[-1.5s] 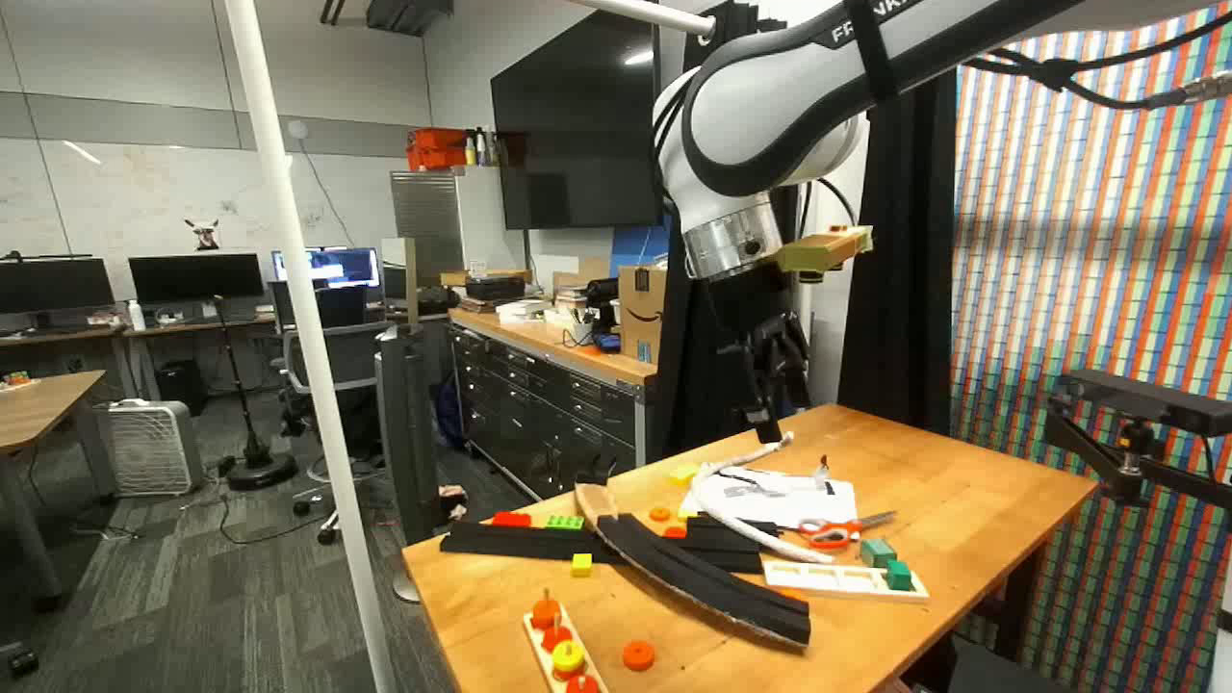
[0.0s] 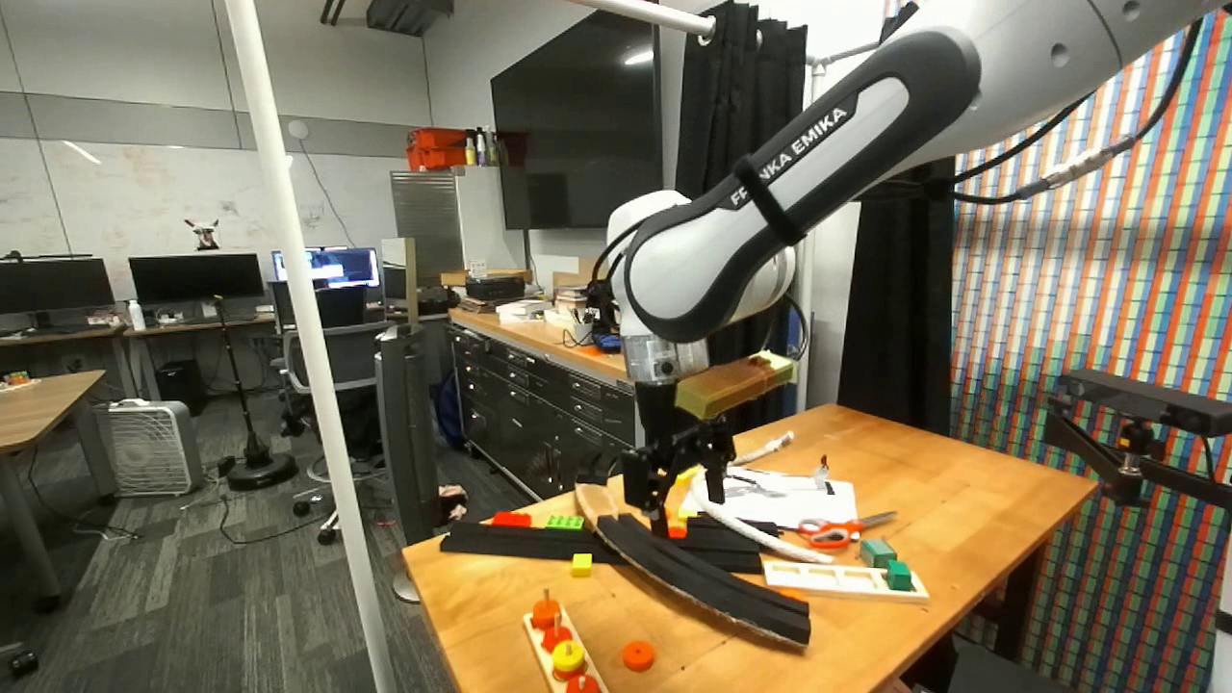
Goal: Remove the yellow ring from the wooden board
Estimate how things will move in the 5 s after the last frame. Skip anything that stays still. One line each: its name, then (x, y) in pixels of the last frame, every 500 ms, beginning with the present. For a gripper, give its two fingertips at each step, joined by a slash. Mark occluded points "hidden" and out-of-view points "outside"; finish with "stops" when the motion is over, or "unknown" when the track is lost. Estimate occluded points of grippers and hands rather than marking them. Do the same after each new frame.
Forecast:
yellow ring: (568, 656) (568, 656) (568, 656) (568, 656) (568, 656) (568, 656) (568, 656) (570, 656) (573, 654) (578, 646) (586, 628)
gripper: (715, 502)/(664, 534) (677, 600)/(617, 642) (645, 605)/(580, 642) (619, 605)/(554, 637) (605, 618)/(541, 649) (603, 633)/(540, 663) (601, 632)/(539, 662) (598, 633)/(543, 660) (583, 644)/(556, 657) (584, 642)/(556, 656) (581, 633)/(553, 648)

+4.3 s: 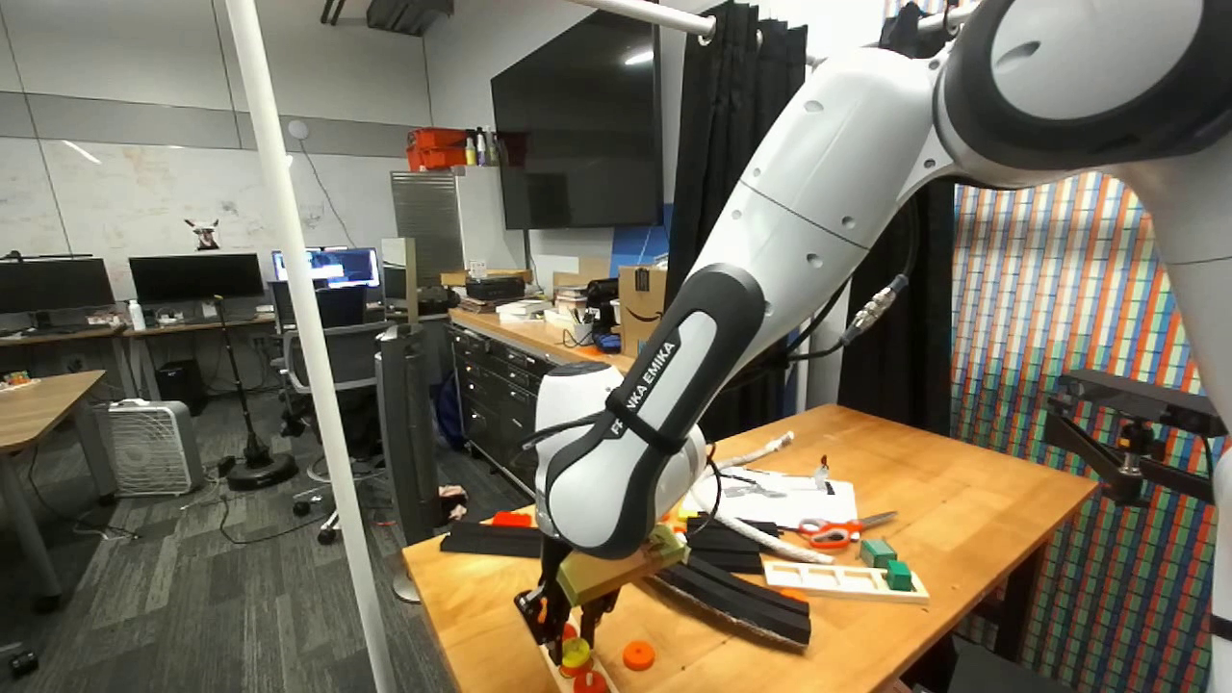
yellow ring: (576, 653) (584, 634) (591, 615) (601, 594) (607, 580) (604, 586) stops
gripper: (584, 643)/(556, 657) (582, 638)/(555, 653) (586, 618)/(558, 632) (614, 588)/(587, 597) (620, 575)/(595, 582) (614, 584)/(589, 590) (622, 581)/(577, 594) (632, 537)/(576, 560) (697, 493)/(637, 523) (814, 493)/(760, 529) (845, 467)/(807, 506)

